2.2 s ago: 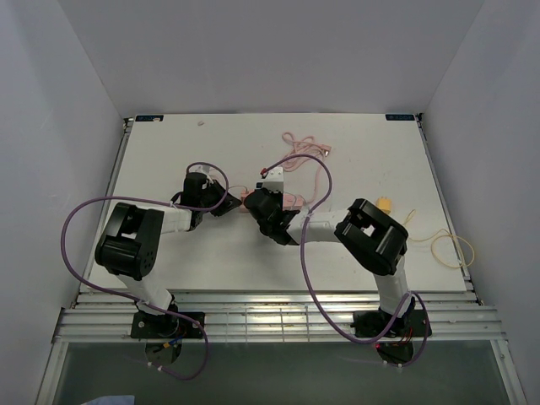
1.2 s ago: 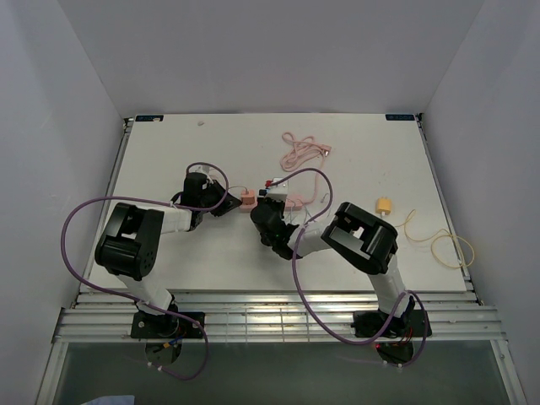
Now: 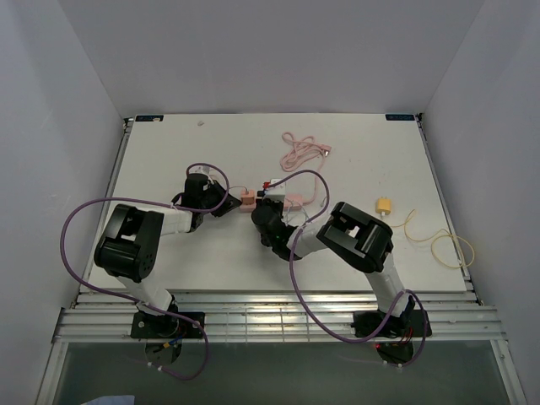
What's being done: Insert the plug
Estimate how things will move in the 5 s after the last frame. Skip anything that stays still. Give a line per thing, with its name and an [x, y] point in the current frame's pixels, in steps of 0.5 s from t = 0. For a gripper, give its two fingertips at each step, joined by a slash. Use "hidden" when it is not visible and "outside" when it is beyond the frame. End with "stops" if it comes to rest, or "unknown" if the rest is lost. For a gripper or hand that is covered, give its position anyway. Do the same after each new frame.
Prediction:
light blue charging cable: [291, 226] [291, 226] [291, 226] [291, 226] [291, 226] [291, 226] [291, 226] [291, 226] [274, 232] [247, 240] [250, 236]
robot's left gripper: [240, 203]/[241, 202] [239, 203]/[241, 202] [239, 204]/[241, 202] [236, 209]/[243, 204] [226, 205]/[244, 194] [223, 206]/[241, 194] [223, 210]/[242, 200] [219, 222]/[239, 212] [217, 223]/[238, 213] [212, 218]/[233, 207] [210, 220]/[232, 209]
robot's right gripper: [263, 198]/[271, 198] [263, 197]/[271, 197] [263, 197]/[272, 197] [262, 198]/[270, 197] [250, 207]/[269, 204] [246, 212]/[274, 207] [251, 236]/[277, 225] [305, 209]/[331, 207] [315, 221]/[315, 221] [251, 262]/[251, 261] [257, 252]/[277, 247]

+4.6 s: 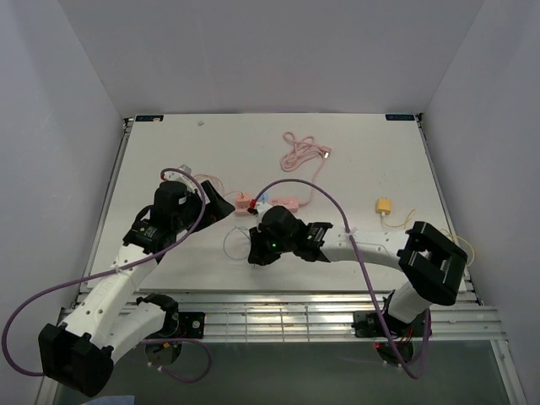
yellow charger plug: [384, 205] [384, 205] [384, 205] [384, 205] hidden hidden [339, 200] [303, 212] [294, 220] [295, 217] [295, 210]
light blue charging cable: [242, 242] [252, 235] stops
robot's left gripper: [212, 218]/[233, 207] [210, 221]/[232, 209] [211, 220]/[233, 209] [216, 215]/[237, 205] [219, 214]/[240, 205] [221, 214]/[242, 204] [251, 206]/[269, 200] [282, 215]/[294, 212] [288, 216]/[297, 214] [293, 216]/[296, 215] [291, 209]/[296, 208]
robot's right gripper: [248, 260]/[250, 259] [258, 250]/[281, 244] [331, 202]/[357, 207] [374, 218]/[400, 225] [376, 216]/[393, 219] [379, 218]/[380, 218] [342, 209]/[344, 209] [307, 221]/[307, 220] [301, 226]/[301, 224] [301, 224]/[301, 223] [296, 223]/[308, 199]

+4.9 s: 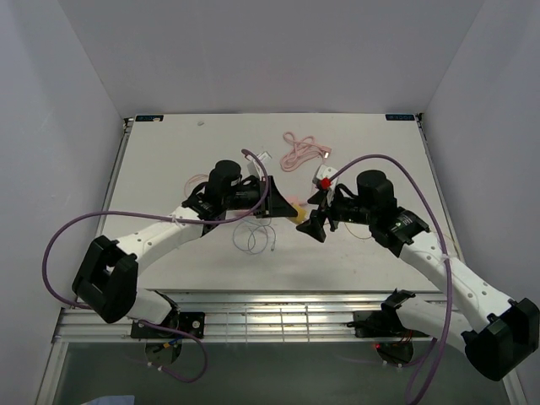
yellow charger plug: [296, 214] [293, 192] [292, 184] [294, 185] [295, 187] [295, 188] [296, 187] [297, 186] [298, 185] [298, 185] [305, 156]
robot's left gripper: [293, 213]/[297, 212] [289, 195]/[294, 194] [288, 185]/[292, 185] [290, 186]/[294, 187] [292, 189]/[296, 190] [291, 189]/[295, 190] [292, 189]/[296, 190] [293, 187]/[298, 187] [291, 190]/[301, 190] [287, 193]/[302, 194] [244, 186]/[266, 179]
robot's right gripper: [296, 226]/[307, 201] [297, 230]/[307, 213] [294, 212]/[300, 202] [298, 196]/[301, 186] [295, 192]/[295, 186] [298, 187]/[297, 183] [298, 184]/[298, 183] [299, 182]/[299, 180] [302, 182]/[303, 180] [302, 181]/[304, 180] [313, 141]/[320, 137]

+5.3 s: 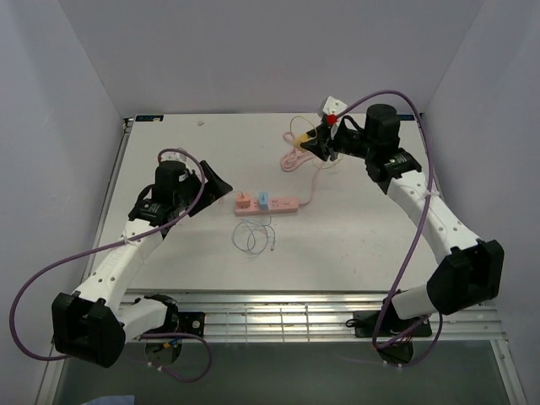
yellow charger plug: [304, 143] [291, 160] [281, 179] [281, 178] [281, 172] [298, 169] hidden [354, 178] [317, 183] [294, 178] [286, 181]
robot's left gripper: [209, 201]/[230, 187] [211, 220]/[229, 206] [217, 223]/[233, 210] [222, 216]/[233, 207] [227, 217]/[237, 210] [230, 213]/[238, 207] stops
robot's right gripper: [301, 143]/[305, 134] [289, 162]/[290, 155] [277, 181]/[277, 173] [276, 186]/[276, 179] [276, 172]/[279, 165] [294, 165]/[298, 160] [366, 122]/[376, 120] [380, 149]/[389, 149] [309, 178]/[314, 178] [290, 175]/[294, 172] [281, 180]/[284, 175]

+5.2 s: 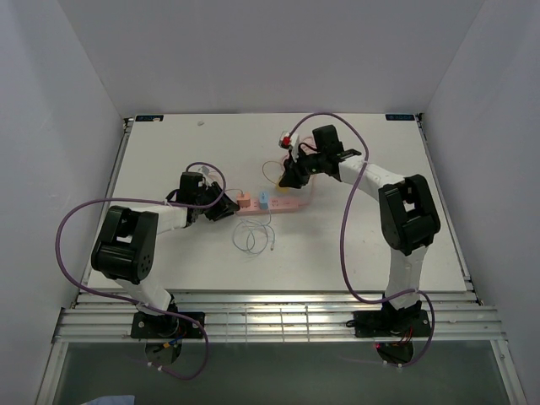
yellow charger plug: [284, 184] [278, 193] [277, 192] [277, 193] [277, 194] stops
robot's right gripper: [279, 184]/[281, 178] [274, 194]/[275, 187] [273, 193]/[273, 186] [273, 194]/[273, 187] [274, 196]/[274, 188] [273, 197]/[272, 190] [272, 200]/[271, 193] [273, 200]/[272, 193] stops

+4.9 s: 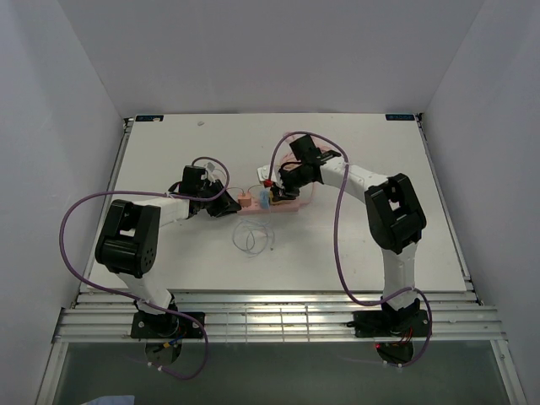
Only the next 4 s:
robot's left gripper: [237, 210]/[241, 207] [238, 210]/[241, 208] [238, 210]/[241, 208] [238, 209]/[241, 208] [238, 209]/[242, 207] [238, 211]/[247, 206] [228, 205]/[248, 194] [183, 195]/[205, 177] [158, 218]/[182, 197]
robot's right gripper: [275, 203]/[273, 195] [276, 204]/[274, 196] [277, 204]/[274, 196] [277, 204]/[275, 195] [276, 201]/[275, 193] [289, 212]/[286, 196] [290, 202]/[289, 177] [324, 160]/[353, 146] [378, 198]/[411, 204]

